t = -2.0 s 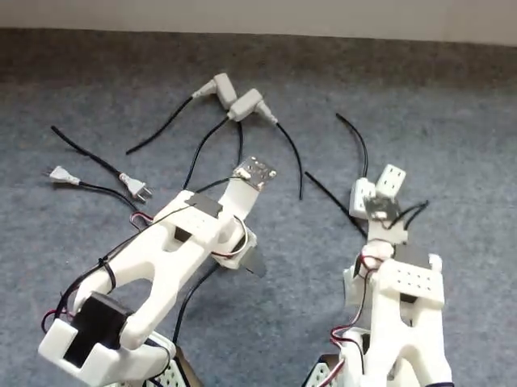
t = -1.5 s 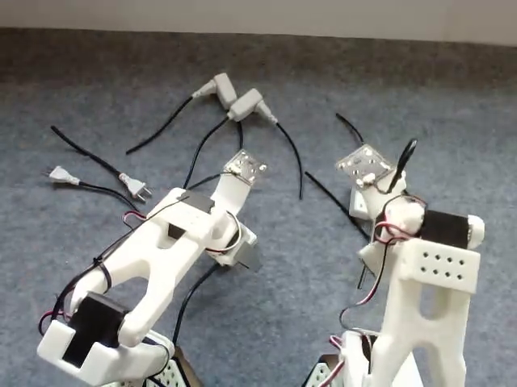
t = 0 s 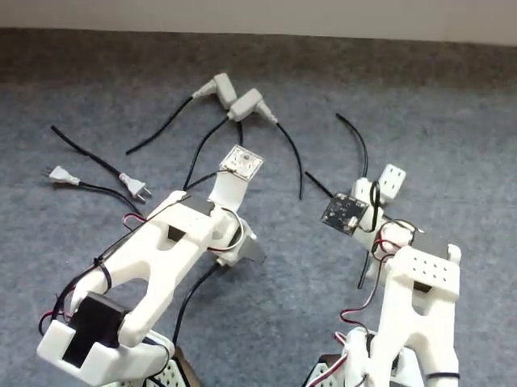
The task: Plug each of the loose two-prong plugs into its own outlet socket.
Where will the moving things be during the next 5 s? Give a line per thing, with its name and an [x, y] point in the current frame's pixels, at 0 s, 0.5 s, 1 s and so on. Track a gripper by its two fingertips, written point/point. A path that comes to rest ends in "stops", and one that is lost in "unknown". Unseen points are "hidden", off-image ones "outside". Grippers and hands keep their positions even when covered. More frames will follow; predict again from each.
white two-prong plug with black cord: [376, 248] [376, 248] [376, 248] [376, 214] [331, 177] [292, 173] [273, 212] [241, 152] [286, 120] [297, 109] [279, 107]
white outlet socket with curved black cord: [362, 198] [362, 198] [362, 198] [365, 176] hidden hidden [344, 182] stops
left gripper: [224, 241]/[263, 263] [224, 241]/[263, 263] [224, 241]/[263, 263] [224, 241]/[263, 263] [224, 241]/[263, 263] [223, 239]/[262, 261] [220, 226]/[259, 247] [228, 198]/[268, 222] [247, 195]/[291, 228] [246, 160]/[291, 199] [253, 134]/[295, 175]
right gripper: [368, 262]/[393, 242] [370, 260]/[390, 243] [371, 258]/[388, 245] [372, 223]/[387, 210] [322, 187]/[344, 174] [277, 182]/[305, 168] [255, 217]/[282, 197] [224, 152]/[249, 139] [269, 117]/[296, 108] [279, 105]/[307, 99] [262, 105]/[288, 98]

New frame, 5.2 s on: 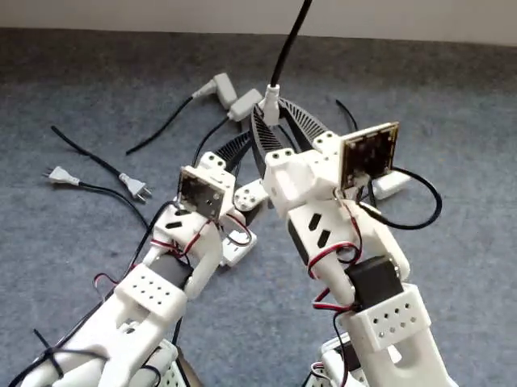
white two-prong plug with black cord: [271, 106] [272, 123] [281, 149] [277, 148] [264, 127] [288, 125] [312, 123] [322, 145] [312, 202] [295, 240] [278, 248]
left gripper: [258, 127]/[297, 168] [254, 118]/[295, 154] [241, 100]/[289, 125] [234, 94]/[284, 116] [238, 98]/[283, 123] [219, 109]/[266, 129] [200, 121]/[249, 135] [181, 134]/[229, 142] [160, 148]/[207, 150] [152, 154]/[198, 154] [152, 155]/[198, 154]
right gripper: [254, 105]/[279, 98] [257, 122]/[281, 117] [267, 146]/[290, 140] [264, 142]/[286, 136] [250, 123]/[273, 116] [275, 120]/[297, 115] [299, 117]/[322, 114] [310, 141]/[332, 137] [302, 204]/[320, 198] [287, 244]/[303, 236] [271, 253]/[285, 243]

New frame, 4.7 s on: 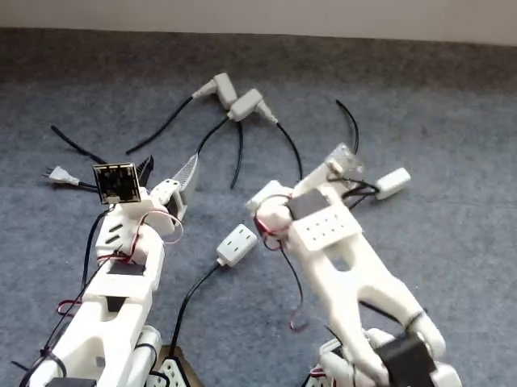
white two-prong plug with black cord: [287, 250] [272, 248] [266, 243] [259, 239] [258, 236] [262, 232] [284, 221] [275, 220] [285, 211] [304, 191] [324, 170]
white outlet socket with long black cord: [237, 245] [237, 245] [237, 245] [237, 245] [238, 246] [244, 243] [267, 231] [256, 231] [264, 221] [285, 197] [306, 173]
right gripper: [279, 255]/[294, 246] [267, 252]/[279, 242] [260, 247]/[272, 237] [253, 242]/[266, 233] [252, 239]/[264, 230] [256, 236]/[269, 227] [277, 225]/[292, 218] [269, 224]/[284, 216] [279, 215]/[293, 208] [298, 193]/[313, 189] [317, 170]/[333, 170]

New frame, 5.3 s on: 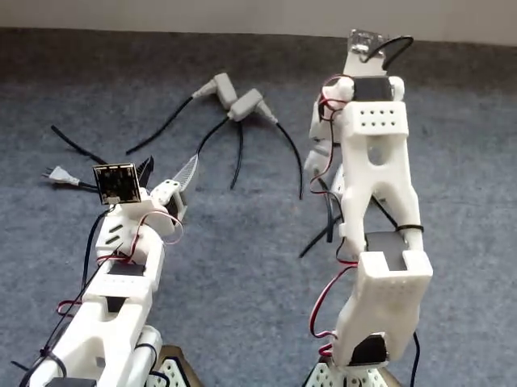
white two-prong plug with black cord: [335, 158] [350, 169] [352, 198] [381, 208] [387, 217] [377, 230] [373, 238] [384, 235] [386, 234] [384, 235] [381, 238]
white outlet socket with long black cord: [319, 159] [335, 171] [338, 225] [367, 235] [366, 252] [363, 265] [361, 273] hidden hidden hidden hidden
right gripper: [328, 156]/[345, 158] [342, 166]/[360, 169] [343, 195]/[363, 198] [372, 202]/[392, 208] [378, 207]/[399, 215] [367, 222]/[388, 228] [362, 234]/[383, 237] [373, 235]/[394, 238] [375, 234]/[396, 237] [374, 237]/[394, 238] [369, 243]/[390, 241]

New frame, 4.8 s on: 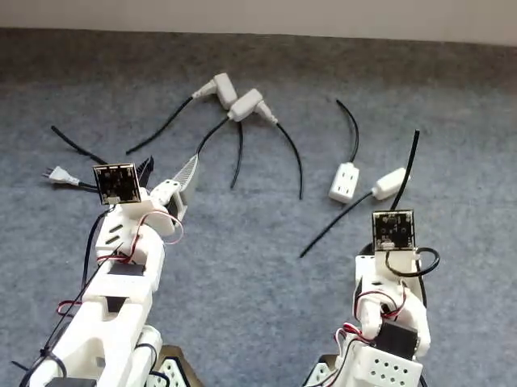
white two-prong plug with black cord: [383, 238] [377, 237] [372, 238] [372, 238] [370, 248] [377, 248] [376, 244] [383, 253] stops
left gripper: [152, 155]/[198, 154] [152, 155]/[198, 154] [152, 155]/[198, 154] [152, 155]/[198, 154] [152, 155]/[198, 154] [152, 155]/[198, 154] [152, 155]/[198, 154] [152, 155]/[198, 154] [153, 155]/[200, 155] [190, 165]/[235, 174] [224, 177]/[267, 192]
right gripper: [371, 243]/[392, 242] [366, 243]/[387, 240] [361, 245]/[382, 241] [361, 245]/[382, 241] [360, 256]/[380, 252] [366, 255]/[388, 253] [364, 243]/[389, 242] [374, 236]/[407, 241] [396, 246]/[431, 255] [437, 263]/[469, 278] [440, 271]/[470, 287]

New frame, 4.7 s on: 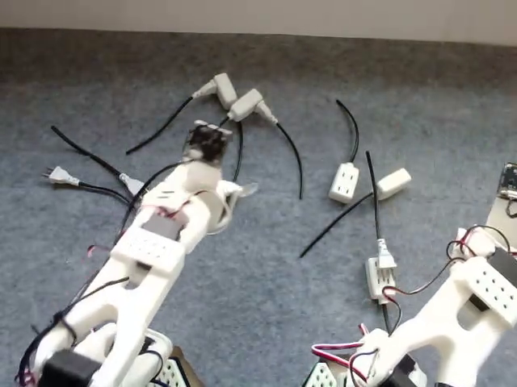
white two-prong plug with black cord: [385, 255] [379, 256] [373, 257] [363, 258] [348, 259] [339, 260] stops
white outlet socket with long black cord: [380, 279] [380, 279] [380, 279] [380, 279] hidden hidden hidden [391, 244] [396, 236] [401, 228] [406, 221]
left gripper: [214, 171]/[258, 186] [231, 181]/[273, 195] [247, 190]/[288, 204] [257, 196]/[297, 210] [257, 196]/[297, 210] [257, 196]/[297, 210] [253, 192]/[293, 204] [245, 185]/[286, 193] [242, 181]/[283, 189] [239, 178]/[280, 184] [238, 177]/[279, 182]
right gripper: [458, 270]/[487, 289] [428, 272]/[459, 286] [398, 274]/[430, 284] [375, 278]/[409, 285] [364, 285]/[400, 289] [363, 282]/[398, 286] [374, 263]/[405, 269] [379, 247]/[406, 255] [376, 239]/[406, 248] [373, 231]/[406, 242] [353, 239]/[386, 252]

